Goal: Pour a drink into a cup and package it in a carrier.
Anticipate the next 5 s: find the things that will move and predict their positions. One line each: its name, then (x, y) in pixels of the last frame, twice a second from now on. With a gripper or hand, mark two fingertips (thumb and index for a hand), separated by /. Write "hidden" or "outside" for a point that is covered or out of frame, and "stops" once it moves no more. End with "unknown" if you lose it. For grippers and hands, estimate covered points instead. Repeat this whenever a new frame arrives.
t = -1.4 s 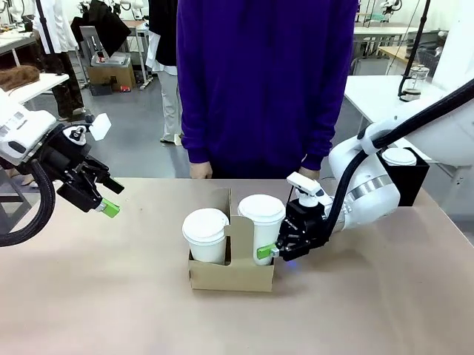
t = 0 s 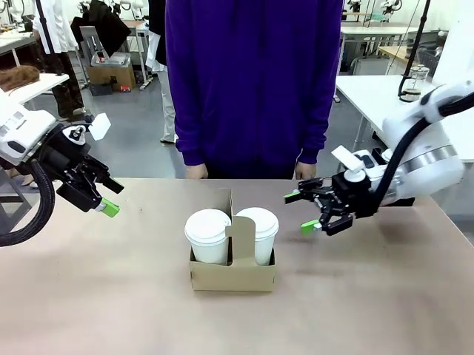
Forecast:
brown cardboard cup carrier: (233, 251) (233, 251) (233, 251) (233, 251) (233, 251) (258, 208) (289, 156) (335, 129) (384, 109) (418, 96) (426, 92)
white lidded paper cup: (256, 238) (256, 238) (256, 238) (256, 238) (256, 238) (277, 194) (304, 139) (348, 115) (397, 98) (427, 88) hidden
white lidded paper cup: (209, 240) (209, 240) (209, 240) (209, 240) (209, 240) (242, 197) (283, 143) (330, 118) (377, 100) (410, 89) (421, 87)
right gripper: (302, 229)/(285, 199) (346, 206)/(347, 185) (375, 192)/(378, 185) stops
hand on the left: (206, 178)/(200, 186) (208, 178)/(202, 185) (210, 177)/(205, 184) (217, 168)/(212, 175) (224, 156)/(220, 165) (259, 132)/(258, 140) (300, 105)/(303, 110) (349, 90)/(353, 94) (399, 78)/(403, 81) (433, 70)/(437, 72) (444, 68)/(448, 70)
hand on the right: (298, 178)/(304, 183) (298, 178)/(305, 182) (301, 178)/(308, 183) (307, 176)/(309, 180) (314, 174)/(311, 177) outside outside outside outside outside outside

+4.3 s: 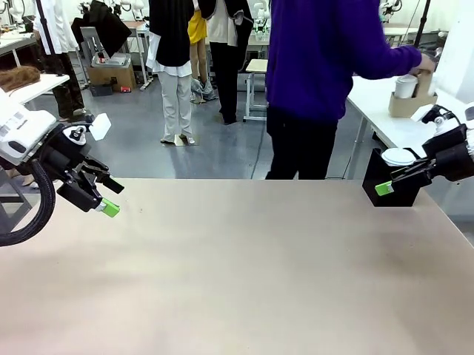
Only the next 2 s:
brown cardboard cup carrier: (414, 98) (423, 93) (428, 91) stops
white lidded paper cup: (405, 89) (416, 88) (423, 87) stops
hand on the left: (429, 71)/(433, 73) (439, 69)/(444, 71) (429, 75)/(430, 78) (352, 128)/(345, 135) (330, 143)/(324, 148)

